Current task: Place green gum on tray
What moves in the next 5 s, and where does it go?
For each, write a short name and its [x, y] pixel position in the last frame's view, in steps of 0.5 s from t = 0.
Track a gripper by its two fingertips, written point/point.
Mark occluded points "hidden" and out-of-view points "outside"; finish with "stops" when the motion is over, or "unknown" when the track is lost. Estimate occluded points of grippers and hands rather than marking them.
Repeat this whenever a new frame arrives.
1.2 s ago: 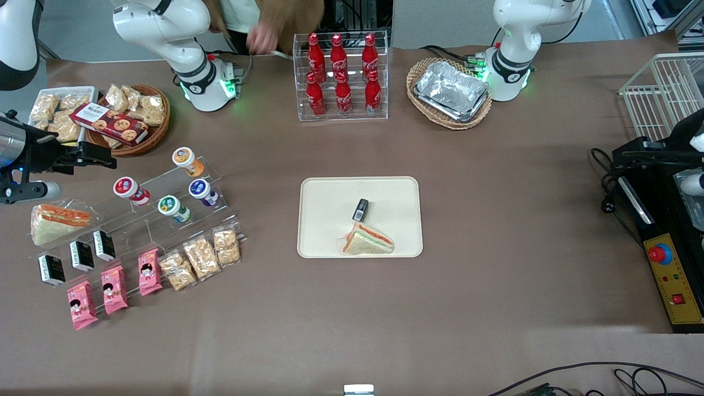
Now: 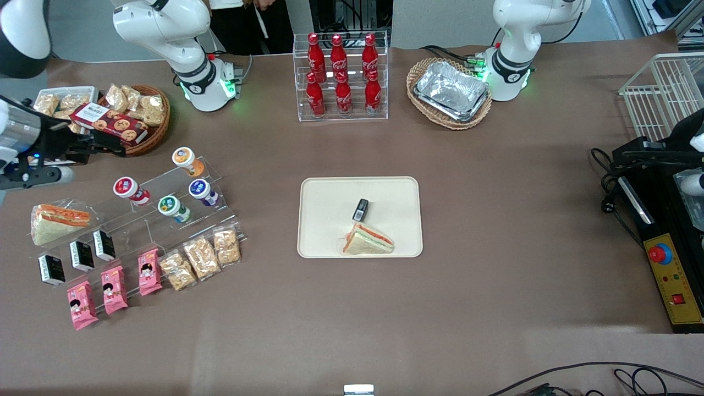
green-lidded gum bottle: [174, 208] [174, 208] [174, 208] [174, 208] [174, 208] [172, 207] [167, 205] [143, 192] [150, 170] [224, 152] [281, 164]
gripper: [88, 159]/[124, 153] [125, 176]/[158, 170] [143, 192]/[173, 186] [153, 205]/[183, 198] [156, 208]/[185, 201] [163, 209]/[181, 204] [155, 204]/[174, 199] [126, 189]/[147, 182] [130, 165]/[152, 159] [210, 144]/[233, 142] [272, 155]/[293, 155]

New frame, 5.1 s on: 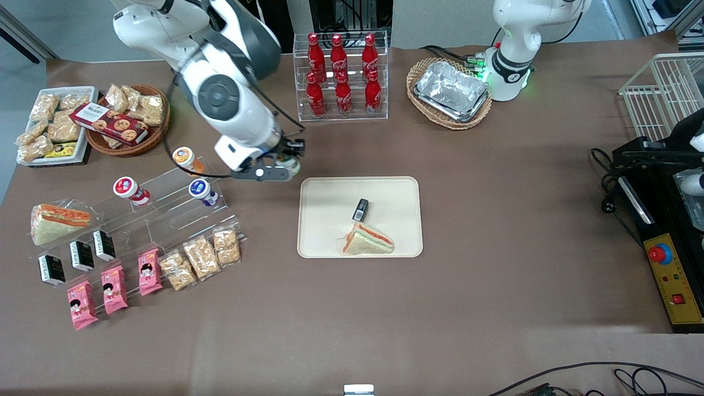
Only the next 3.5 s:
green-lidded gum bottle: [287, 165] [312, 180] [320, 188] stops
gripper: [277, 156]/[298, 156] [303, 171]/[321, 172] [313, 182]/[331, 183] [313, 188]/[331, 190] [309, 187]/[335, 190] [291, 188]/[320, 193] [219, 176]/[252, 177] [145, 169]/[178, 166]

